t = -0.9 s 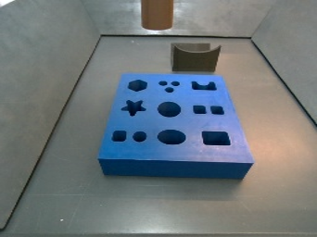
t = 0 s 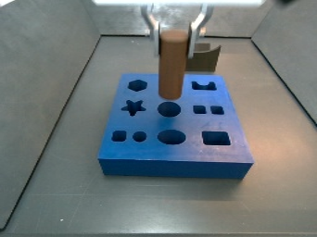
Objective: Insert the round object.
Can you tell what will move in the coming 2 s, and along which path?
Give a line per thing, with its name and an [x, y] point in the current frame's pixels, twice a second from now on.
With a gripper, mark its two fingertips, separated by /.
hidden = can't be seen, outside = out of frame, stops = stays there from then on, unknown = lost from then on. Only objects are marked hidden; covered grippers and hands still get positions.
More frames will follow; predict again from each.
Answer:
brown cylinder: [172, 65] [172, 73] [171, 81] [171, 89] [170, 101]
robot gripper: [158, 55]/[189, 57] [158, 64]/[188, 66] [157, 73]/[187, 74] [157, 82]/[186, 83] [157, 94]/[185, 96]

